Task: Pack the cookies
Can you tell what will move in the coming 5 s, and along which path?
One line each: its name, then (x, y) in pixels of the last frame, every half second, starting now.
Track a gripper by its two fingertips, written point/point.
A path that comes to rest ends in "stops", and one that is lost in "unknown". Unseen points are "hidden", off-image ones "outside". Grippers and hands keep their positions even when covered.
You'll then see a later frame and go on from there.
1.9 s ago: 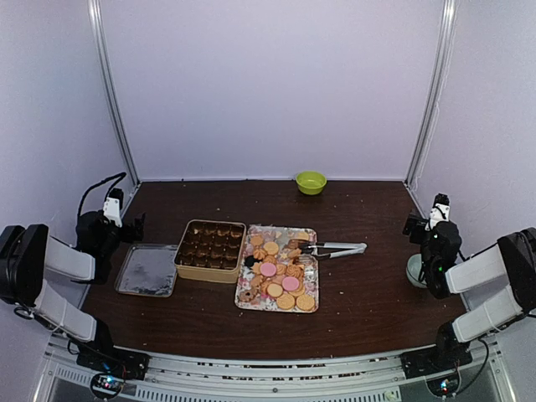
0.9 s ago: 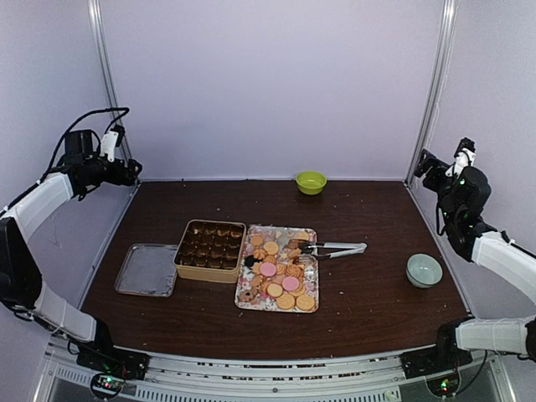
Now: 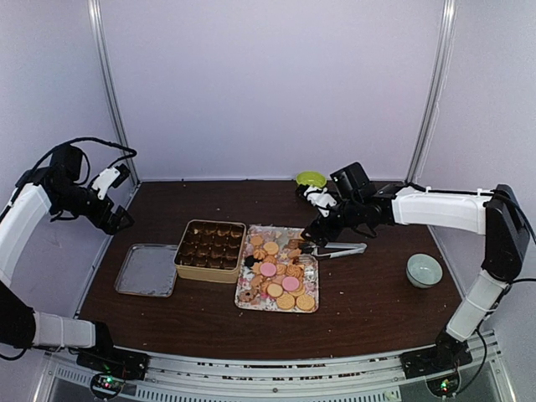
white-handled metal tongs: (330, 249) (330, 249) (330, 249) (330, 249) (328, 254) (325, 250) (291, 242) (251, 259) (235, 263) (227, 262) (222, 256)
robot's left gripper: (113, 205)/(132, 223) (113, 212)/(131, 231) (113, 211)/(130, 230) (112, 211)/(130, 230) (112, 210)/(129, 230) (115, 208)/(131, 230) (154, 188)/(157, 225) (170, 213)/(163, 248) (180, 226)/(171, 258) (181, 243)/(177, 257) (179, 255)/(179, 255)
robot's right gripper: (303, 235)/(319, 214) (297, 244)/(305, 226) (294, 246)/(300, 230) (294, 247)/(297, 239) (296, 243)/(296, 243) (297, 236)/(297, 236) (262, 213)/(262, 213) (209, 221)/(209, 221) (200, 226)/(200, 226) (190, 223)/(190, 223) (182, 215)/(183, 213)

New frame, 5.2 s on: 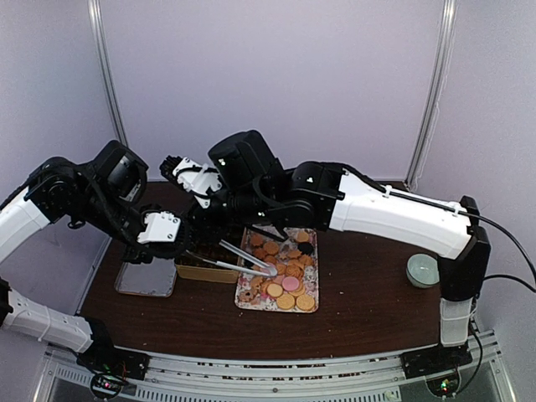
white-handled metal tongs: (221, 254) (225, 247) (230, 243) (238, 240) (235, 238) (230, 238) (230, 193) (238, 154) (245, 149) (245, 150) (242, 154)
robot's left gripper: (179, 255)/(179, 255) (180, 253)/(180, 253) (179, 251)/(179, 251) (182, 239)/(175, 264) (186, 240)/(182, 258) (184, 248)/(184, 248) (188, 213)/(188, 213) (211, 177)/(211, 177) (216, 178)/(216, 178) (216, 177)/(216, 177) (210, 186)/(210, 186)
robot's right gripper: (175, 223)/(188, 205) (212, 229)/(218, 217) (221, 241)/(223, 237) (238, 238)/(238, 238) (233, 236)/(233, 235) (223, 236)/(225, 232) (268, 169)/(293, 154) (271, 153)/(278, 152) (256, 146)/(258, 145) (253, 132)/(250, 133) (263, 135)/(259, 137)

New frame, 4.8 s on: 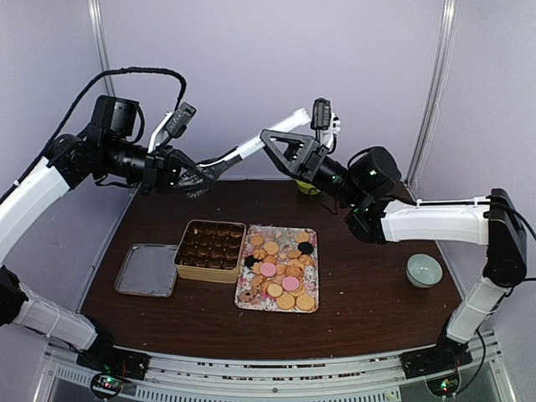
white-handled metal tongs: (243, 152) (241, 158) (240, 162) (249, 167) (276, 190) (297, 220) (296, 226) (301, 226) (307, 224) (316, 233) (325, 243)
gold cookie tin with brown compartments: (210, 250) (210, 250) (210, 250) (210, 250) (210, 250) (210, 250) (210, 250) (211, 250) (211, 250) (230, 254) (243, 257)
floral tray of cookies: (277, 268) (277, 268) (277, 268) (277, 268) (277, 268) (277, 268) (277, 268) (278, 268) (278, 269) (302, 270) (317, 271)
round pink cookie: (268, 269) (268, 269) (268, 269) (268, 269) (268, 269) (268, 269) (268, 269) (268, 269) (269, 269) (292, 271) (306, 272)
orange flower-shaped cookie: (258, 268) (258, 268) (258, 268) (258, 268) (258, 268) (258, 268) (258, 268) (258, 268) (259, 268) (282, 271) (296, 272)
round pink cookie: (291, 283) (291, 283) (291, 283) (291, 283) (291, 283) (291, 283) (291, 283) (291, 283) (292, 283) (315, 285) (330, 286)
robot's left gripper: (212, 181)/(212, 181) (208, 190)/(208, 190) (207, 191)/(207, 191) (202, 180)/(199, 200) (160, 183)/(170, 206) (107, 207)/(125, 222) (121, 214)/(138, 229) (156, 213)/(169, 231) (169, 225)/(181, 244) (199, 243)/(207, 264) (184, 247)/(194, 270)
robot's right gripper: (262, 131)/(258, 134) (255, 146)/(251, 147) (252, 149)/(249, 149) (259, 151)/(259, 151) (283, 175)/(286, 173) (290, 226)/(295, 222) (285, 229)/(290, 226) (297, 217)/(303, 213) (303, 222)/(309, 219) (314, 236)/(319, 233) (319, 243)/(328, 238)

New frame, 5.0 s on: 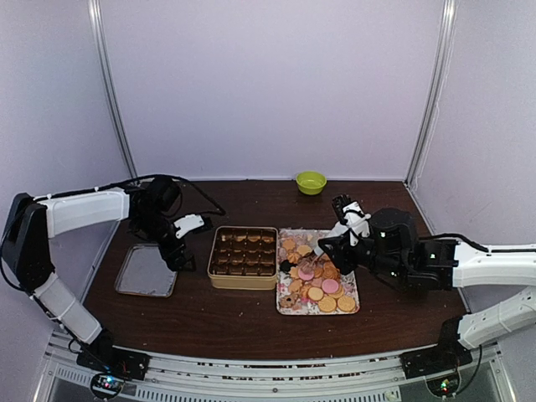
white-handled metal tongs: (325, 243) (321, 249) (316, 249) (315, 248) (313, 244) (306, 226) (301, 239) (303, 250) (305, 250) (309, 248) (316, 243)
round pink cookie: (306, 272) (306, 272) (306, 272) (305, 273) (303, 273) (302, 273) (302, 273) (302, 273) (304, 273) hidden (315, 266)
robot's left gripper: (184, 247)/(194, 270) (148, 240)/(163, 259) (142, 238)/(158, 257) (141, 237)/(157, 256) stops
robot's right gripper: (319, 243)/(328, 238) (312, 247)/(323, 240) (308, 248)/(320, 239) (306, 248)/(316, 242) (307, 243)/(317, 237) (301, 221)/(310, 216) (294, 240)/(305, 233) (297, 248)/(308, 240) (300, 247)/(311, 240) (304, 243)/(313, 238) (311, 236)/(319, 232)

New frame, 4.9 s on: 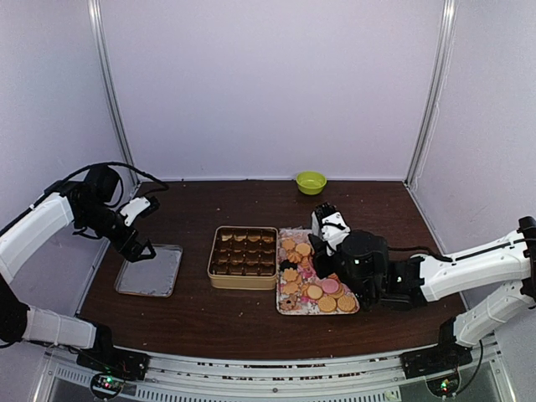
white-handled metal tongs: (316, 244) (317, 237) (266, 211) (231, 201) (224, 201) (227, 197) (259, 207) (294, 227) (295, 240) (290, 236) (280, 217)
round pink cookie: (315, 266) (314, 261) (261, 241) (231, 234) (224, 233) stops
orange flower-shaped cookie: (290, 275) (290, 275) (290, 275) (290, 275) (290, 275) (290, 275) (290, 275) (290, 275) (290, 275) (285, 266) (273, 246)
robot's right gripper: (311, 236)/(319, 232) (313, 230)/(321, 226) (270, 200)/(278, 196) (217, 189)/(224, 185) (218, 194)/(224, 191) (216, 200)/(224, 194) (251, 182)/(259, 178) (295, 232)/(304, 227) (288, 238)/(300, 231) (286, 242)/(296, 237) (291, 232)/(298, 228)

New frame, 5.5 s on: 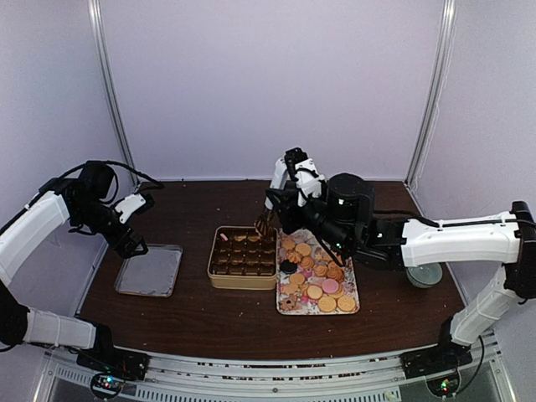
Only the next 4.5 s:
white-handled metal tongs: (271, 199) (239, 201) (236, 204) (241, 201) (268, 206) (317, 232) (337, 246) (335, 254) (316, 235) (286, 208)
orange flower-shaped cookie: (262, 228) (240, 231) (240, 234) stops
round pink cookie: (330, 286) (330, 286) (330, 286) (330, 286) (330, 286) (330, 286) (330, 286) (331, 286) (314, 266) (286, 240)
robot's right gripper: (267, 191)/(276, 187) (231, 194)/(238, 190) (229, 201)/(236, 196) (228, 200)/(237, 194) (267, 187)/(277, 182) (321, 233)/(331, 227) (333, 244)/(346, 238) (330, 251)/(342, 245) (333, 241)/(344, 236) (282, 200)/(294, 195)

